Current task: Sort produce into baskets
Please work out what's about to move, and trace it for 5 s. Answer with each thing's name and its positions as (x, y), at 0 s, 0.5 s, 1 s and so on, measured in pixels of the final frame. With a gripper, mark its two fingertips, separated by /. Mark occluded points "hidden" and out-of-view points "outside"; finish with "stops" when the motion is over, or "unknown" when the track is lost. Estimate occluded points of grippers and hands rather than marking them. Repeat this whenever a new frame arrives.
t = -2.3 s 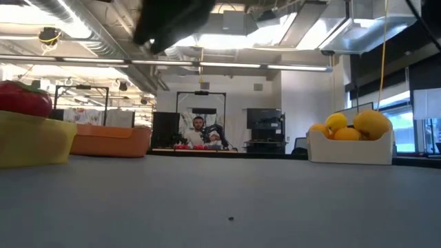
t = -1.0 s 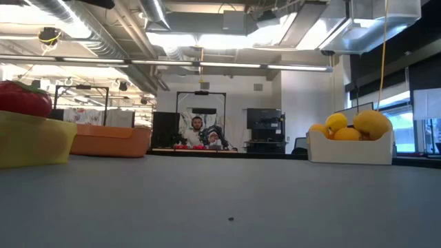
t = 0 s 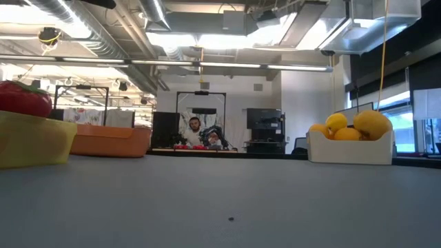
small red and pink produce piece: hidden hidden (346, 89) (311, 86) (253, 80) (246, 70) (244, 71) (244, 70) (228, 64) (187, 53) hidden
robot's left gripper: (115, 6)/outside (114, 7)/outside (142, 16)/outside (210, 57)/(213, 65) (244, 68)/(238, 88) (247, 71)/(239, 89) (243, 74)/(240, 80) (244, 75)/(244, 75) (220, 80)/(220, 80) (185, 58)/(185, 58) (143, 80)/(143, 81)
robot's right gripper: outside outside outside (307, 94)/(307, 94) (261, 85)/(260, 85) (253, 75)/(253, 75) (250, 78)/(250, 78) (256, 74)/(252, 84) (310, 56)/(298, 73) (299, 59)/(292, 70) (285, 86)/(283, 91)

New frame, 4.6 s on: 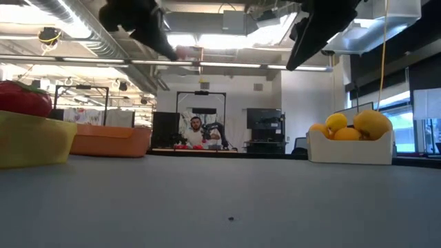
robot's left gripper: (176, 59)/(176, 59) (138, 85)/(138, 85) (121, 113)/(121, 114) (121, 110)/(126, 114) (135, 80)/(137, 80) (136, 80)/(135, 78) (130, 59)/(129, 58) (123, 75)/(123, 75) (120, 69)/(120, 69) stops
robot's right gripper: (297, 60)/(290, 70) (285, 100)/(283, 103) (295, 139)/(291, 135) (278, 132)/(275, 130) (303, 105)/(299, 106) (307, 97)/(307, 98) (296, 61)/(296, 61) (293, 61)/(293, 61) (293, 49)/(293, 49) (315, 62)/(315, 62) (331, 83)/(330, 83)

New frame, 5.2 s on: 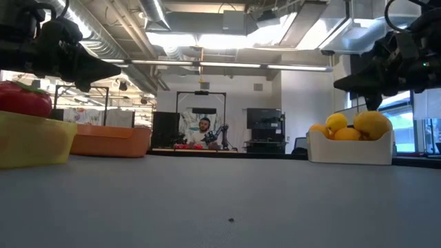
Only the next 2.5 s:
robot's right gripper: (334, 85)/(334, 85) (341, 75)/(341, 75) stops

